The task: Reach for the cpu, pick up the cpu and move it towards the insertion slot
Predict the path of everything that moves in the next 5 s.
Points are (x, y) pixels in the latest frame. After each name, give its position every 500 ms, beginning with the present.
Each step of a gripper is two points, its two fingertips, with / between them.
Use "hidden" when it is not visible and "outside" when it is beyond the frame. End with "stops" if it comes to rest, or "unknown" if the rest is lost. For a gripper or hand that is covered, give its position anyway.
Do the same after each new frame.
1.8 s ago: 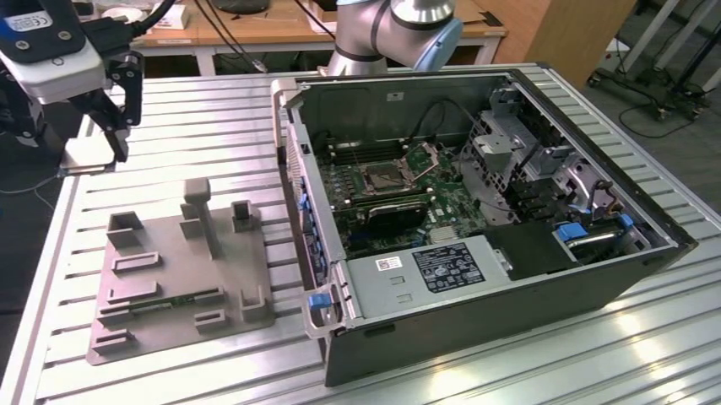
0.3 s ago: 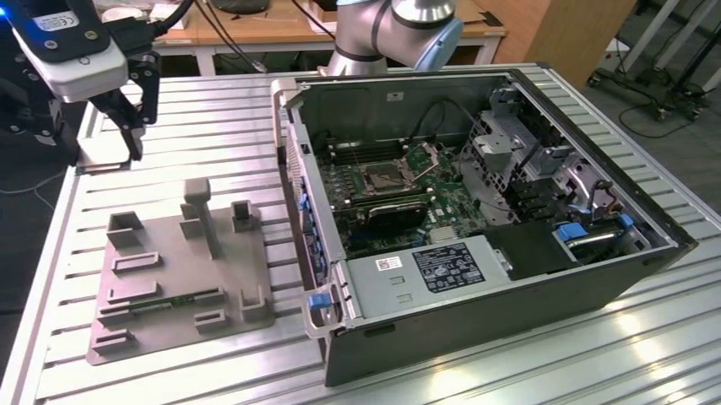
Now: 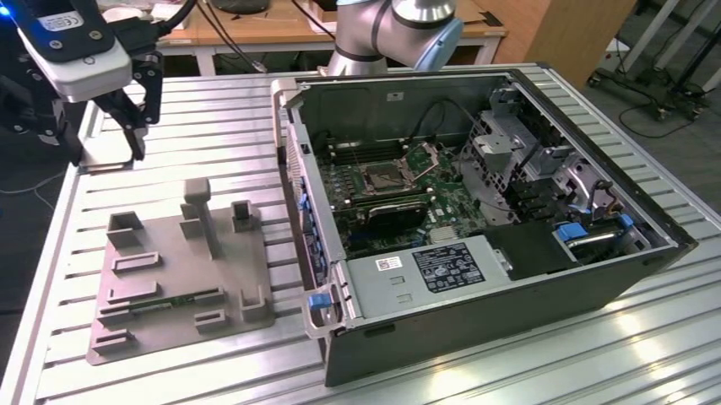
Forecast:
square silver CPU: (106, 152) (110, 152) (114, 152) (116, 152) (117, 152) (119, 151) (122, 151) (125, 150) stops
gripper: (141, 151)/(88, 155) (145, 151)/(93, 155) (149, 150)/(96, 155) (151, 150)/(99, 155) (152, 150)/(100, 154) (153, 150)/(101, 154) (156, 150)/(105, 154) (159, 150)/(108, 154) (162, 149)/(111, 154) stops

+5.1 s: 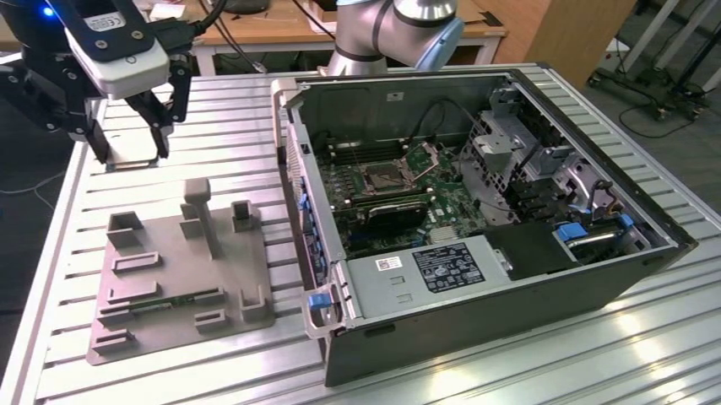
square silver CPU: (131, 150) (134, 150) (136, 150) (137, 150) (139, 150) (141, 149) (142, 149) (144, 149) (146, 149) stops
gripper: (165, 149)/(114, 153) (168, 149)/(117, 153) (170, 149)/(119, 153) (171, 149)/(120, 153) (172, 149)/(122, 153) (173, 149)/(123, 153) (175, 149)/(124, 153) (176, 148)/(126, 153) (178, 148)/(128, 152) (181, 148)/(131, 152) (183, 148)/(134, 152)

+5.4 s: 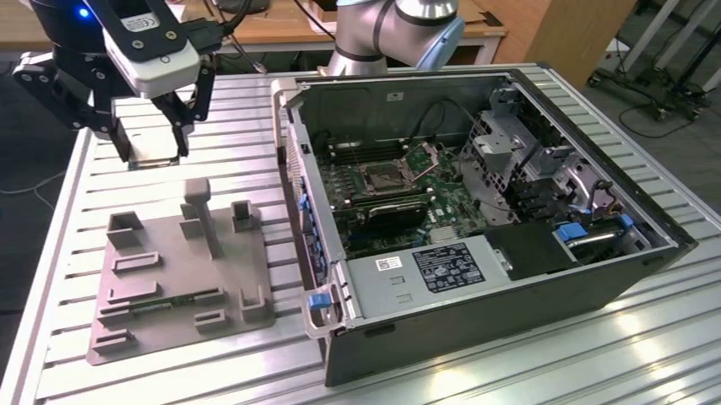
square silver CPU: (152, 149) (155, 148) (157, 147) (160, 147) (162, 147) (164, 147) (165, 147) (167, 147) stops
gripper: (185, 148)/(136, 152) (187, 148)/(138, 152) (189, 148)/(140, 152) (191, 147)/(142, 151) (193, 147)/(144, 151) (195, 147)/(146, 151) (197, 147)/(148, 151) stops

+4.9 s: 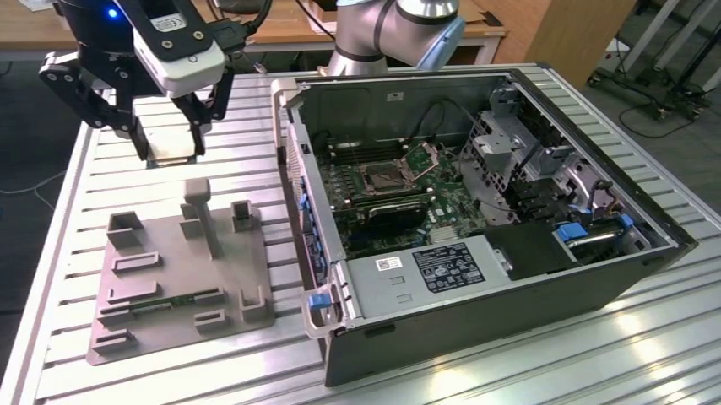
square silver CPU: (171, 146) (173, 146) (175, 146) (178, 146) (181, 146) (184, 146) (187, 145) (189, 145) (191, 145) (194, 145) (197, 144)
gripper: (201, 147)/(153, 151) (203, 147)/(155, 151) (206, 146)/(157, 150) (208, 146)/(160, 150) (211, 146)/(163, 150) (214, 146)/(166, 150) (216, 146)/(169, 150) (219, 145)/(171, 149) (221, 145)/(174, 149) stops

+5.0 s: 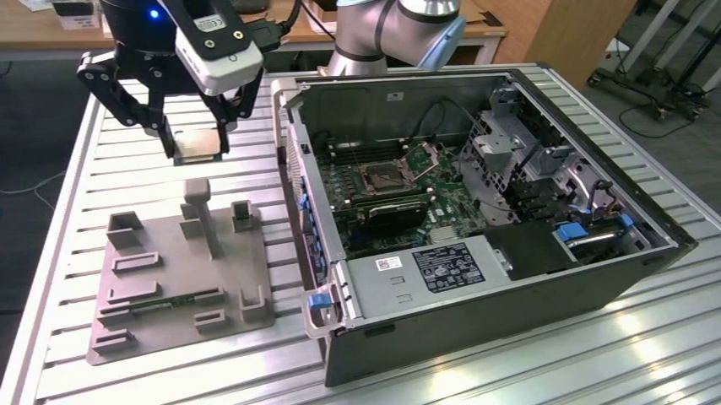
square silver CPU: (197, 144) (200, 144) (202, 144) (204, 144) (207, 144) (209, 143) (211, 143) (213, 143) stops
gripper: (226, 145)/(179, 149) (228, 145)/(182, 149) (230, 145)/(184, 148) (232, 145)/(186, 148) (234, 144)/(188, 148) (236, 144)/(190, 148) (238, 144)/(192, 148) (240, 144)/(195, 148) (243, 144)/(197, 148) stops

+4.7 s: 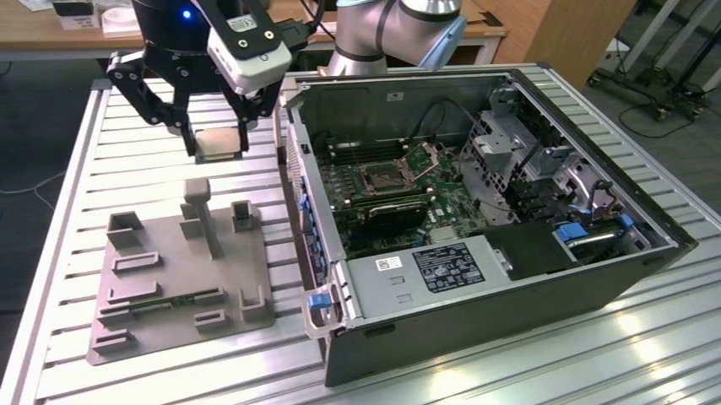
square silver CPU: (217, 143) (219, 142) (221, 142) (222, 142) (223, 142) (227, 142) (233, 141) (236, 141) (237, 141) stops
gripper: (245, 144)/(200, 147) (248, 144)/(202, 147) (249, 143)/(204, 147) (250, 143)/(205, 147) (250, 143)/(205, 147) (255, 143)/(210, 147) (261, 143)/(216, 146) (263, 142)/(219, 146) stops

